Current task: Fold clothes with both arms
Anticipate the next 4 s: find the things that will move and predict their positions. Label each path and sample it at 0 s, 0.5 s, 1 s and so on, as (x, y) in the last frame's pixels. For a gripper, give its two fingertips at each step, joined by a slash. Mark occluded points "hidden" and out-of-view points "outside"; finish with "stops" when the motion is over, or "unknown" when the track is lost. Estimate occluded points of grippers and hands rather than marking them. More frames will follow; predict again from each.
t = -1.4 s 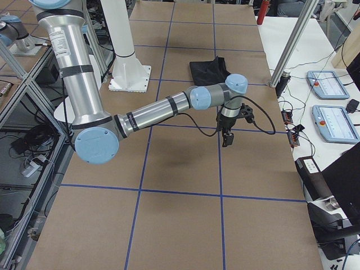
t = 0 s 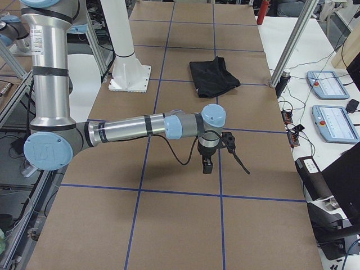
robot's right gripper: (202, 156)/(205, 173) (200, 164)/(201, 182) (192, 168)/(191, 187) (191, 164)/(190, 184) stops

